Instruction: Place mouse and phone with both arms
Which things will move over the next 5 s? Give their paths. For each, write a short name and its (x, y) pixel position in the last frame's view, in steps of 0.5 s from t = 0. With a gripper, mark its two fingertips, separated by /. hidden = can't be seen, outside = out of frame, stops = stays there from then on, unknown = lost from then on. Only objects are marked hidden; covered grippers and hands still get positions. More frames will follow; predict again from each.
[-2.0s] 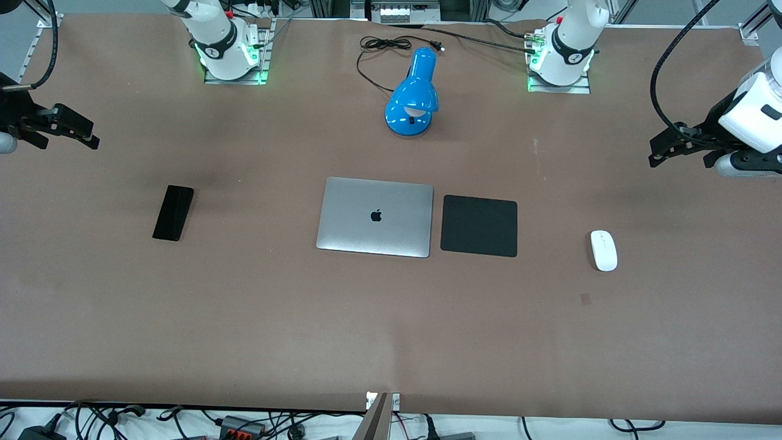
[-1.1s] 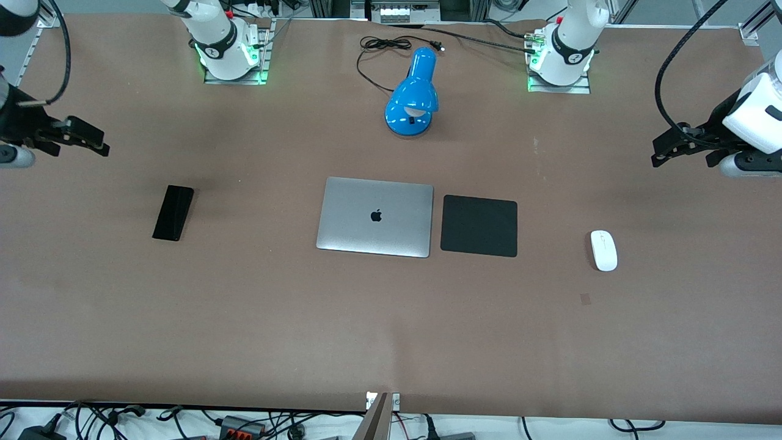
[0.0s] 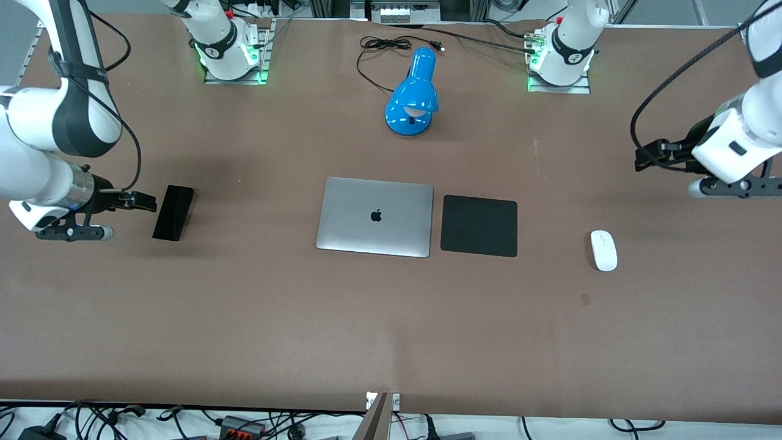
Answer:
black smartphone: (174, 213) (174, 213) (174, 213) (174, 213) (174, 213) (174, 213) (174, 213) (175, 213) (177, 212) (196, 213) (240, 211)
white computer mouse: (604, 251) (604, 251) (604, 251) (604, 251) (604, 251) (604, 251) (604, 251) (614, 253) (620, 255) stops
robot's left gripper: (638, 166)/(685, 166) (630, 194)/(672, 192) (614, 233)/(652, 231) (591, 254)/(623, 253) (587, 253)/(619, 253) (589, 254)/(615, 253) (591, 254)/(612, 254) (602, 255)/(624, 255) (607, 258)/(630, 258) stops
robot's right gripper: (115, 207)/(152, 207) (134, 212)/(168, 213) (147, 214)/(178, 216) (152, 212)/(182, 215) (154, 213)/(183, 217) (157, 214)/(186, 217) (159, 214)/(188, 217) (162, 215)/(185, 217) (164, 213)/(188, 215) (182, 215)/(208, 216) (227, 215)/(252, 214)

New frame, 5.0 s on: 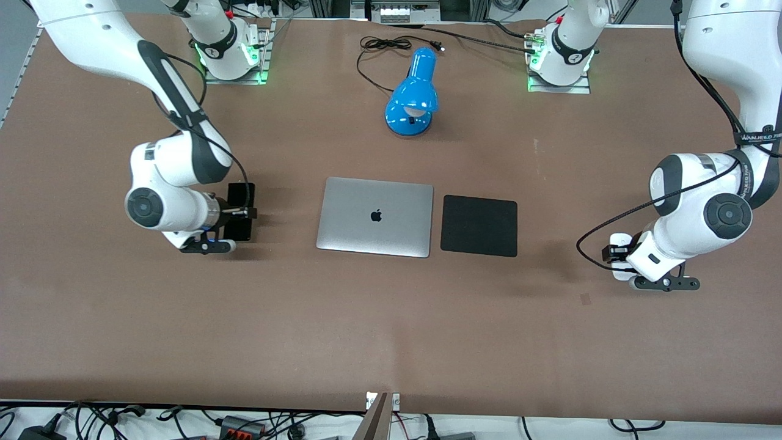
black smartphone: (240, 211) (268, 215) (281, 218) (289, 221) (296, 217) stops
white computer mouse: (621, 258) (618, 256) (595, 251) (506, 233) (486, 225) stops
robot's left gripper: (608, 260)/(632, 260) (606, 258)/(629, 259) (578, 252)/(602, 254) (491, 235)/(513, 235) (474, 228)/(494, 228) (471, 225)/(495, 224) (470, 230)/(501, 228) (525, 243)/(563, 243) (617, 213)/(663, 215) (636, 198)/(683, 199) (663, 161)/(712, 160)
robot's right gripper: (227, 215)/(252, 214) (255, 217)/(280, 219) (267, 218)/(291, 221) (275, 221)/(299, 225) (283, 217)/(307, 220) (278, 214)/(303, 218) (271, 213)/(301, 219) (232, 217)/(268, 225) (138, 224)/(181, 227) (40, 211)/(92, 213) (25, 201)/(74, 202)

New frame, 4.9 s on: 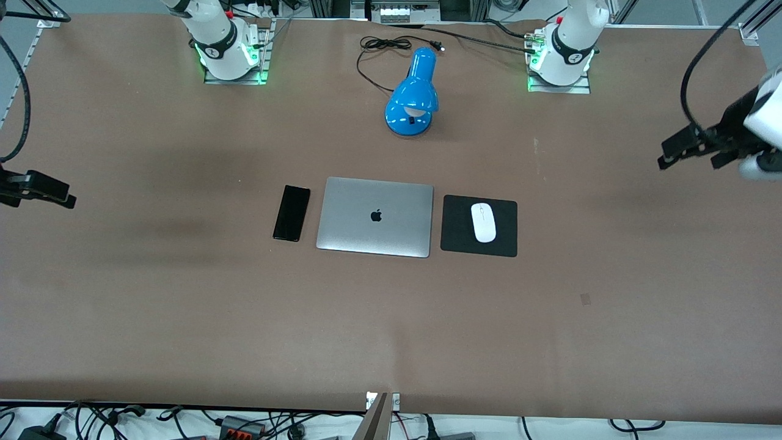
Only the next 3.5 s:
robot's left gripper: (661, 166)/(709, 166) (658, 151)/(706, 150) (652, 145)/(701, 145) (656, 144)/(703, 143) (651, 145)/(700, 145) stops
robot's right gripper: (21, 202)/(71, 203) (46, 187)/(92, 189) (44, 180)/(91, 182) stops

